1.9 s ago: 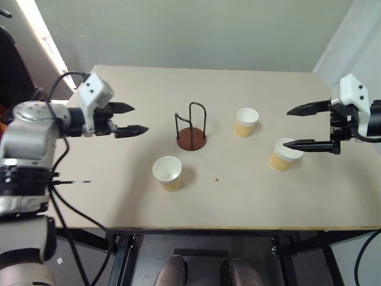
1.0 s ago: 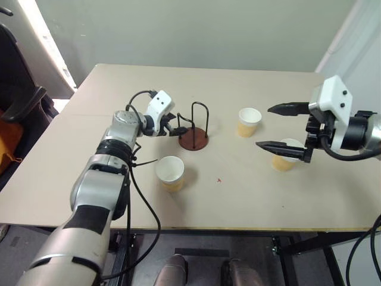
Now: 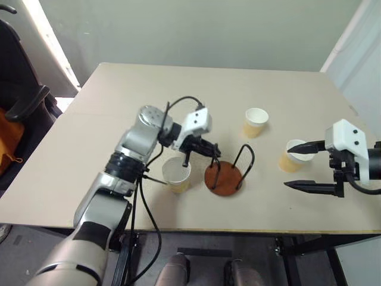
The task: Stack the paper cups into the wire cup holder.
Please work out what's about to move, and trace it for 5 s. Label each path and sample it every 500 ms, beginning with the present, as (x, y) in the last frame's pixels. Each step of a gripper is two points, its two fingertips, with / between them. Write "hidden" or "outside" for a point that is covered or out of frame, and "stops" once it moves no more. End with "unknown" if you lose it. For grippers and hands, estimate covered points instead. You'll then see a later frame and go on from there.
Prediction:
wire cup holder with wooden base: (227, 172) (230, 178) (230, 183) (229, 187) (229, 187) (228, 186) (224, 186) stops
paper cup with tan sleeve: (295, 156) (295, 156) (294, 156) (293, 155) (293, 155) (289, 145) (267, 111) (245, 146) (229, 174) (226, 180) (226, 181)
paper cup with tan sleeve: (255, 123) (254, 123) (253, 123) (252, 123) (252, 123) (251, 123) stops
paper cup with tan sleeve: (177, 175) (176, 175) (176, 175) (176, 175) (176, 175) (174, 175) (170, 175) stops
left gripper: (220, 153)/(219, 155) (214, 145)/(214, 155) (203, 131)/(203, 150) (196, 108)/(199, 136) (217, 116)/(222, 145) (212, 117)/(216, 146) (195, 122)/(197, 151) (186, 134)/(185, 165) (178, 118)/(183, 147) (182, 110)/(192, 135) (180, 109)/(192, 132)
right gripper: (287, 151)/(284, 183) (292, 145)/(286, 175) (297, 139)/(289, 166) (298, 136)/(289, 160) (292, 146)/(286, 167) (287, 143)/(280, 156) (278, 114)/(268, 126) (256, 148)/(251, 160) (244, 129)/(257, 158) (245, 113)/(247, 138) (245, 121)/(244, 135)

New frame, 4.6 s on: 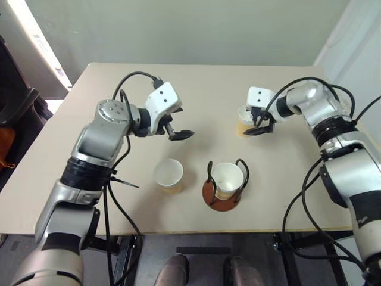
paper cup with tan sleeve: (247, 122) (249, 122) (258, 115) (244, 126) (235, 149) (231, 155) (223, 175) (226, 177) (226, 176) (229, 176) (231, 176)
paper cup with tan sleeve: (170, 175) (168, 176) (168, 176) (166, 176) (166, 174) (166, 174) (166, 174) (168, 175) (168, 173) (166, 160) (179, 140)
left gripper: (183, 110)/(195, 133) (179, 109)/(192, 132) (173, 104)/(181, 132) (174, 127)/(171, 160) (171, 138)/(169, 170) (170, 139)/(168, 171) (162, 135)/(161, 165) (169, 147)/(163, 172) (178, 158)/(170, 177) (177, 147)/(172, 156) (189, 126)/(187, 130)
right gripper: (246, 110)/(243, 133) (245, 124)/(244, 135) (260, 117)/(257, 125) (254, 128)/(249, 141) (240, 155)/(240, 164) (233, 154)/(237, 165) (213, 128)/(234, 157) (200, 118)/(204, 153) (213, 123)/(215, 159) (250, 120)/(248, 153) (282, 126)/(278, 160)

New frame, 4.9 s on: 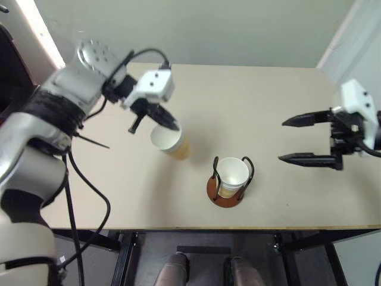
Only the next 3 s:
paper cup with tan sleeve: (170, 140) (212, 139) (231, 148) (233, 156) (237, 170) (234, 172) (232, 172)
left gripper: (180, 127)/(178, 130) (225, 124)/(224, 128) (246, 134)/(244, 139) (248, 144)/(245, 149) (252, 151)/(243, 159) (229, 135)/(220, 146) (162, 150)/(161, 162)
right gripper: (282, 124)/(278, 158) (282, 133)/(279, 169) (289, 140)/(283, 177) (300, 145)/(291, 182) (307, 148)/(296, 186) (300, 146)/(292, 179) (293, 136)/(288, 163)

